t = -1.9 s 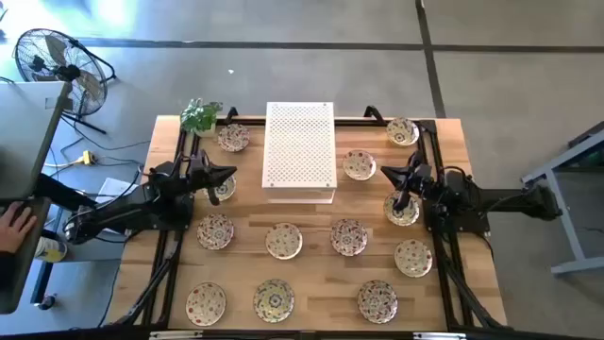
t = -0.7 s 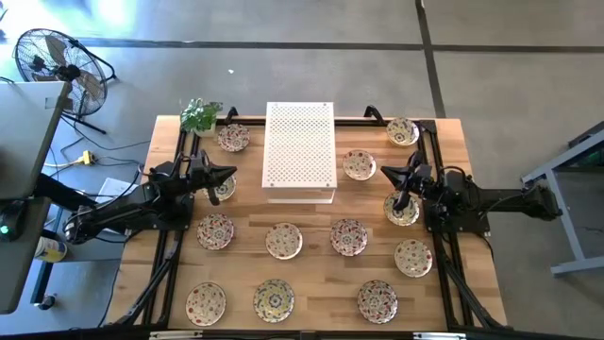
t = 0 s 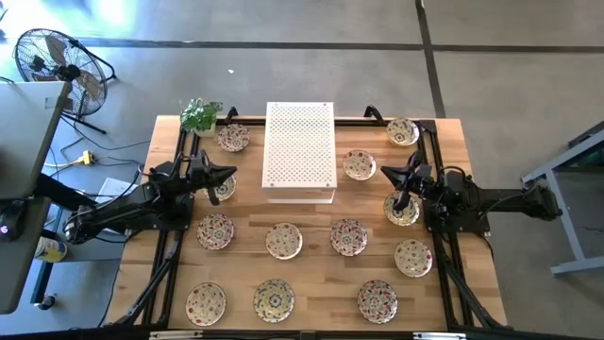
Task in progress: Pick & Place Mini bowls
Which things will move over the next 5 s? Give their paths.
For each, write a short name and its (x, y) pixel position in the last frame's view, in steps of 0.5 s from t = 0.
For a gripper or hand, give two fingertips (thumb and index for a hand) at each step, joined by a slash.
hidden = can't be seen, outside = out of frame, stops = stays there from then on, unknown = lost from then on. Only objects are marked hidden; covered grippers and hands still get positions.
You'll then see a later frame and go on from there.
human hand on the right: outside outside outside outside outside (418, 330)/(429, 318) (436, 320)/(449, 296) (438, 316)/(449, 291) (435, 312)/(444, 290) stops
robot's right gripper: (381, 169)/(381, 169) (385, 164)/(385, 164) (396, 149)/(396, 149) (388, 139)/(389, 138) (380, 117)/(388, 118) (375, 100)/(379, 98) (395, 113)/(396, 110) (392, 127)/(391, 118) (394, 129)/(392, 123) (398, 133)/(397, 130) (395, 122)/(395, 122)

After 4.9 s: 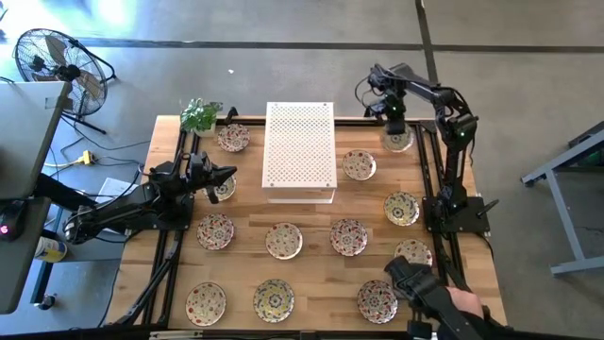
yellow and blue patterned mini bowl: (397, 138) (372, 129) (348, 97) (322, 101) (301, 104) stops
human hand on the right: (435, 311)/(444, 288) (424, 323)/(436, 307) (405, 333)/(420, 321) outside outside outside outside outside outside outside outside
robot's right gripper: (397, 124)/(397, 123) (381, 120)/(381, 120) (361, 93)/(361, 93) (318, 94)/(319, 94) (316, 103)/(316, 103) (317, 104)/(318, 104) (315, 101)/(317, 101) (312, 98)/(315, 98) (310, 97)/(317, 95) (314, 108)/(314, 108) (295, 127)/(295, 127)

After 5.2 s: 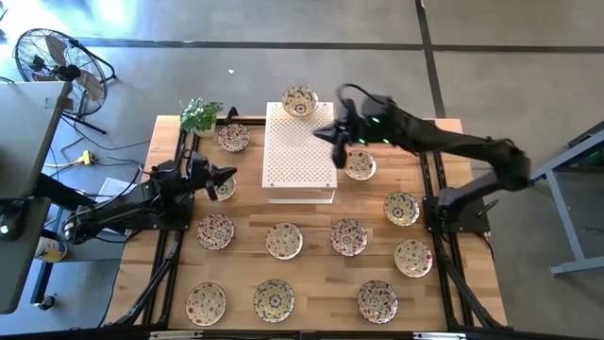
red floral mini bowl: (215, 231) (215, 231) (215, 231) (215, 231) (215, 231) (215, 231) (213, 236) (220, 239) (241, 221) (256, 192) (279, 143)
robot's left gripper: (237, 171)/(237, 171) (234, 185)/(234, 185) (232, 205)/(232, 205) (226, 214)/(226, 215) (229, 209)/(226, 218) (228, 213)/(226, 220) (224, 222)/(222, 228) (228, 223)/(228, 223) (244, 205)/(244, 205) (254, 176)/(254, 176) (269, 136)/(270, 136)
robot's right gripper: (315, 133)/(315, 133) (356, 135)/(356, 135) stops

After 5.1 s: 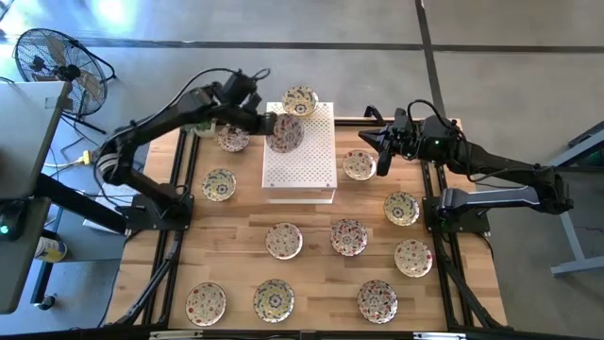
red floral mini bowl: (284, 133) (295, 129) (299, 133) stops
robot's left gripper: (273, 136)/(274, 136) (280, 133)/(280, 132) (284, 139)/(285, 139) (286, 139)/(287, 138) (280, 140)/(285, 138) (286, 135)/(289, 135) (287, 124)/(287, 124) (291, 142)/(291, 142) (261, 154)/(261, 154) (253, 156)/(253, 156) (260, 162)/(260, 162)
robot's right gripper: (358, 134)/(358, 134) (358, 133)/(358, 133) (358, 134)/(358, 134) (357, 138)/(357, 138) (357, 138)/(357, 138) (357, 136)/(357, 136) (357, 137)/(357, 137) (356, 139)/(356, 139) (351, 161)/(352, 160) (357, 213)/(357, 206) (378, 241)/(381, 231)

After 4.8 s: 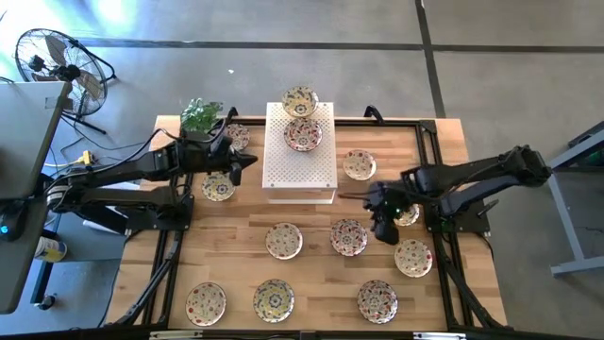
cream mini bowl with red and green flowers: (413, 258) (413, 258) (413, 258) (415, 256) (393, 239) (356, 211) (319, 183) (305, 171) stops
robot's left gripper: (258, 159)/(258, 159) (257, 165)/(257, 165) (257, 169)/(257, 169) (255, 167)/(255, 167) (236, 161)/(236, 161) (233, 163)/(233, 163) stops
robot's right gripper: (371, 232)/(372, 222) (389, 244)/(399, 240) (393, 262)/(406, 260) (392, 262)/(397, 261) (380, 256)/(381, 255) (348, 223)/(348, 223) (312, 192)/(312, 191) (311, 186)/(311, 185) (315, 185)/(315, 184) (312, 189)/(308, 181) (305, 179)/(303, 167)

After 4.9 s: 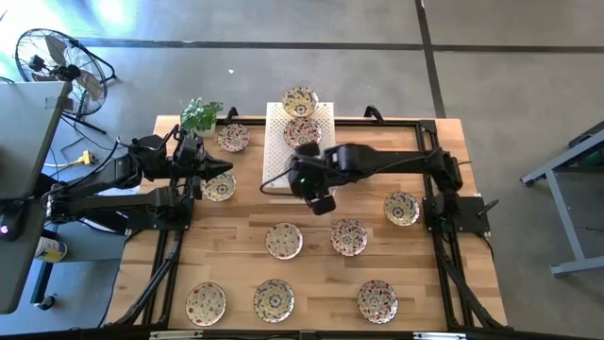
robot's left gripper: (233, 166)/(233, 166) (236, 166)/(236, 166) (241, 167)/(241, 167) (245, 164)/(245, 164) (245, 163)/(245, 163) (245, 163)/(245, 163) (246, 165)/(246, 165) (252, 170)/(252, 170) stops
robot's right gripper: (306, 185)/(303, 173) (314, 159)/(314, 157) (314, 145)/(315, 144) (310, 125)/(310, 125) (303, 124)/(303, 124) (302, 115)/(302, 115) (295, 136)/(295, 136) (339, 166)/(339, 166) (356, 224)/(357, 219) (361, 260)/(359, 249) (355, 258)/(354, 252)

